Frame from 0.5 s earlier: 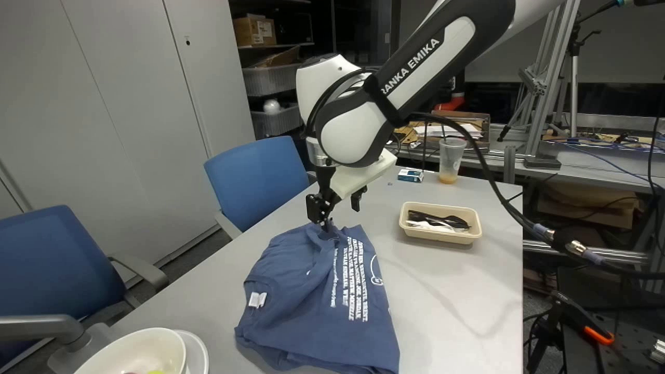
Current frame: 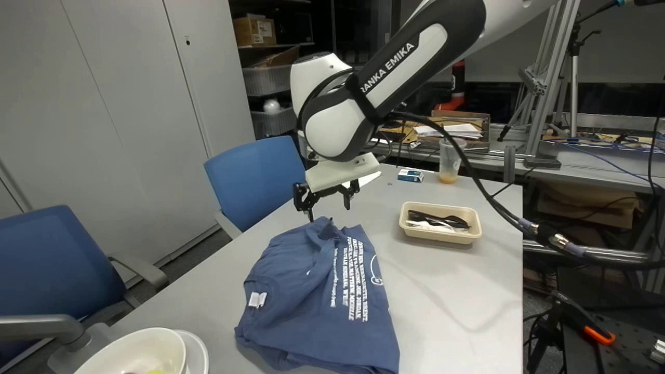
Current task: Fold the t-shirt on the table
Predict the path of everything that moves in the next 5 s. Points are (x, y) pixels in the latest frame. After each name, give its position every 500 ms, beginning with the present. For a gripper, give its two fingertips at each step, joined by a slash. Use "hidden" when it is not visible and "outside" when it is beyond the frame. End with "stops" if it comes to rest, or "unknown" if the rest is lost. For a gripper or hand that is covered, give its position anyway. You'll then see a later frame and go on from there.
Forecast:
gripper: (347, 208)/(314, 219) (346, 204)/(314, 210) (347, 214)/(320, 219) (344, 222)/(320, 226) (332, 224)/(325, 225) (324, 222)/(323, 222) (275, 199)/(274, 199) (267, 191)/(257, 189) (281, 187)/(252, 183) (310, 168)/(275, 174) (356, 142)/(322, 155)

